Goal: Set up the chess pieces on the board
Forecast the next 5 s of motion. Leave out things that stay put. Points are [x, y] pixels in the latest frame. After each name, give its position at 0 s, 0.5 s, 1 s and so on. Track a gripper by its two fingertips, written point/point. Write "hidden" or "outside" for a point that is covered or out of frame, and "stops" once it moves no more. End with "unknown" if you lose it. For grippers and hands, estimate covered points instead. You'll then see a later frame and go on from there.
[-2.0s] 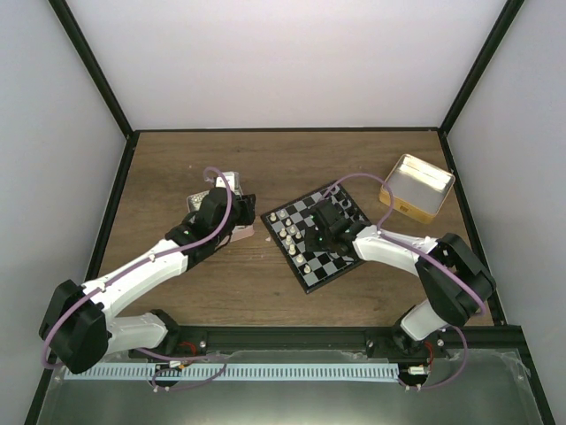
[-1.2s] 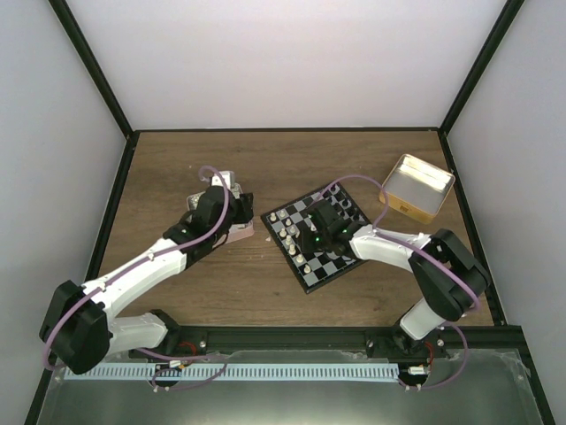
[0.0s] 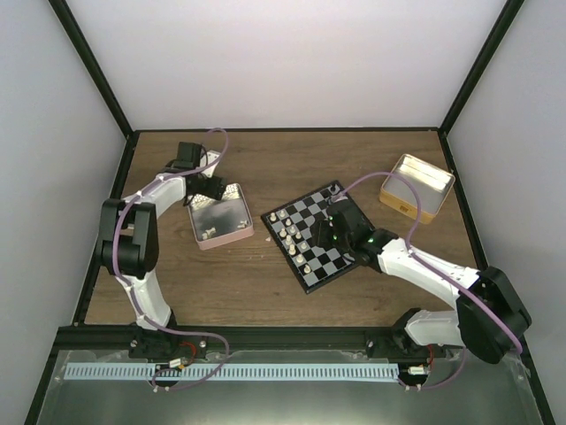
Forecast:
pink metal tin: [221, 217] [221, 217] [219, 212] [215, 207] [213, 210] [213, 226] [218, 232] stops
white chess rook: [205, 236] [205, 236] [210, 229] [215, 222] [218, 221] [223, 231] [226, 226] [223, 220] hidden hidden hidden
white chess pawn: [211, 231] [211, 231] [207, 228] [200, 224] [200, 221] [216, 214] [231, 224] [225, 217] hidden hidden [226, 225]
white chess pawn: [241, 226] [241, 226] [239, 221] [236, 216] [233, 215] [234, 225] [238, 228] [238, 220] stops
white chess pawn: [244, 222] [244, 222] [238, 211] [230, 198] [222, 194] [226, 207] [232, 213] stops
left gripper: [225, 185]/[219, 197] [218, 194]/[213, 201] [211, 198]/[206, 206] [203, 202]/[199, 211] [197, 213]/[193, 221] [197, 232]/[193, 240] [206, 236]/[204, 244] [210, 223]/[212, 231] [219, 218]/[222, 224] [223, 217]/[227, 222] [224, 217]/[227, 221]

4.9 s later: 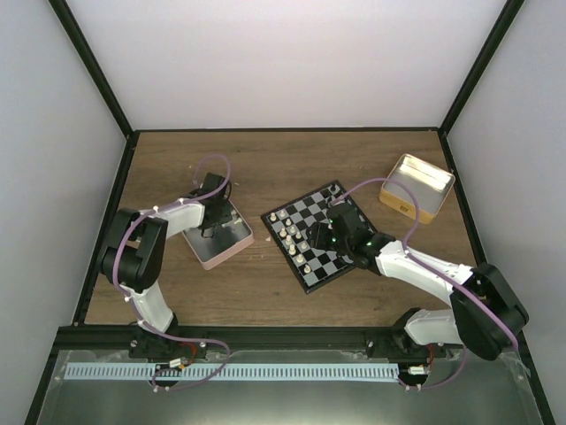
white chess rook: hidden hidden hidden [256, 206] hidden hidden hidden [287, 210] [313, 231] hidden hidden
left gripper: [224, 217]/[227, 221] [225, 218]/[226, 220] [240, 206]/[240, 211] [267, 202]/[266, 206] [280, 203]/[279, 206] [280, 202]/[279, 206] [280, 201]/[278, 206] [278, 201]/[275, 211] [264, 202]/[260, 214] [256, 194]/[253, 211] [252, 196]/[250, 213]
right gripper: [309, 232]/[311, 245] [309, 232]/[311, 245] [298, 225]/[301, 240] [285, 213]/[289, 229] [282, 206]/[286, 220] [280, 206]/[284, 218] [279, 206]/[283, 215] [287, 211]/[290, 217] [315, 239]/[317, 244] [318, 271]/[321, 275] [314, 273]/[318, 276]

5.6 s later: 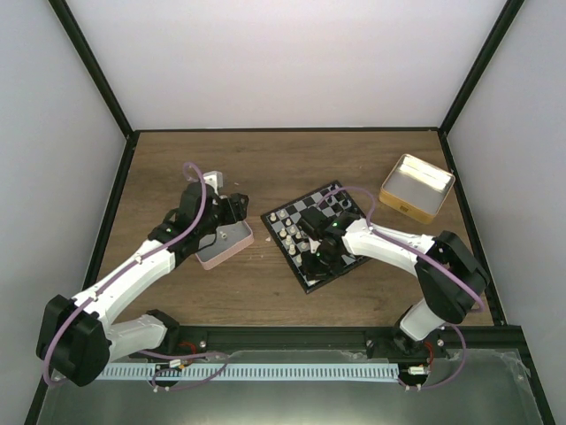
white chess pawn: [223, 236] [223, 236] hidden hidden hidden hidden hidden [279, 200] [284, 211] stops
left gripper: [248, 197]/[246, 215] [244, 198]/[242, 217] [222, 225]/[227, 235] [223, 228]/[225, 237] [224, 231]/[224, 239] [226, 231]/[226, 235] [246, 211]/[245, 215] [278, 201]/[277, 205] [283, 210]/[282, 214] [283, 211]/[282, 215] [282, 203]/[283, 214]
right gripper: [310, 275]/[314, 278] [308, 275]/[316, 277] [305, 258]/[311, 264] [306, 256]/[312, 263] [306, 255]/[312, 262] [306, 250]/[311, 259] [307, 230]/[310, 244] [288, 192]/[295, 203] [280, 198]/[287, 209] [284, 205]/[288, 212] [285, 207]/[288, 212]

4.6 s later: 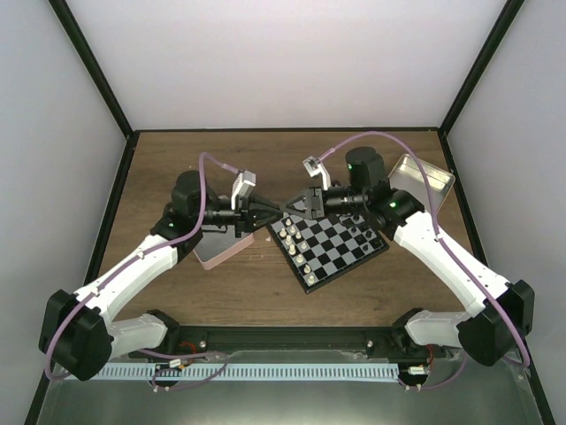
left gripper: [283, 212]/[282, 215] [280, 198]/[283, 213] [264, 186]/[260, 199] [258, 184]/[253, 197] [256, 185]/[251, 198] [255, 187]/[250, 199] [249, 189]/[246, 203] [245, 199]/[241, 212] [241, 210]/[238, 221] [238, 217]/[236, 226] [238, 218]/[236, 225]
right gripper: [285, 207]/[288, 212] [285, 206]/[287, 212] [307, 238]/[309, 243] [309, 250]/[312, 254] [308, 253]/[310, 257] [307, 253]/[310, 259] [305, 250]/[310, 259] [306, 248]/[311, 257] stops

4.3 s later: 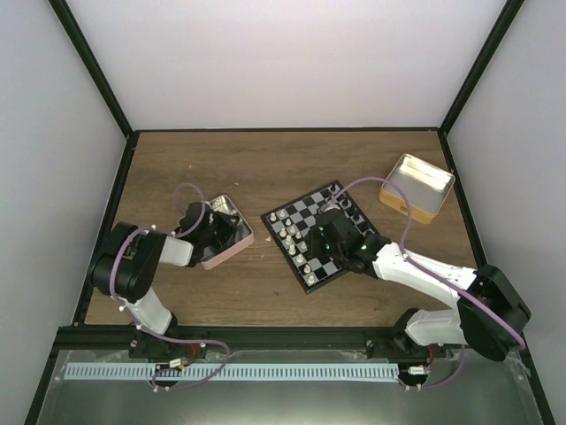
white chess pawn: [238, 220] [238, 220] [239, 219] hidden hidden hidden hidden hidden hidden hidden [316, 262]
left gripper: [238, 217]/[235, 227] [238, 218]/[236, 225] [238, 219]/[237, 223] [230, 218]/[229, 222] [246, 216]/[245, 220] [289, 227]/[287, 231] [319, 256]/[315, 258] [321, 267]/[317, 269] [321, 267]/[317, 269] [322, 267]/[317, 269] [324, 260]/[316, 263]
right gripper: [308, 244]/[312, 255] [308, 244]/[312, 255] [308, 244]/[312, 255] [308, 244]/[312, 255] [318, 236]/[322, 247] [353, 220]/[351, 236] [385, 216]/[374, 237] [390, 219]/[375, 241] stops

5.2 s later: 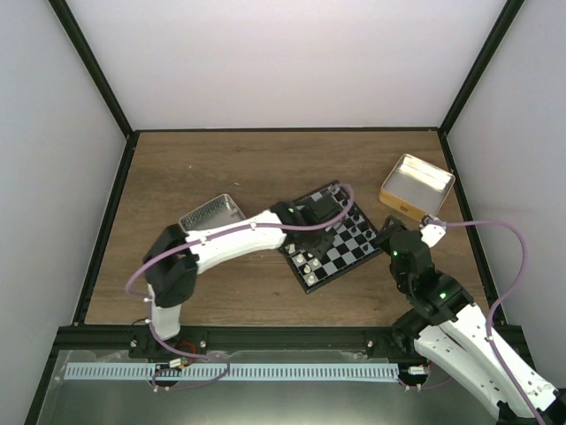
left gripper: [325, 255]/[317, 258] [255, 215]/[251, 223] [235, 213]/[234, 222] [234, 211]/[233, 219] [233, 208]/[234, 217] [233, 207]/[234, 214] [233, 207]/[234, 213] [233, 208]/[234, 213] [236, 210]/[236, 214] [273, 225]/[271, 228] [305, 244]/[302, 247]

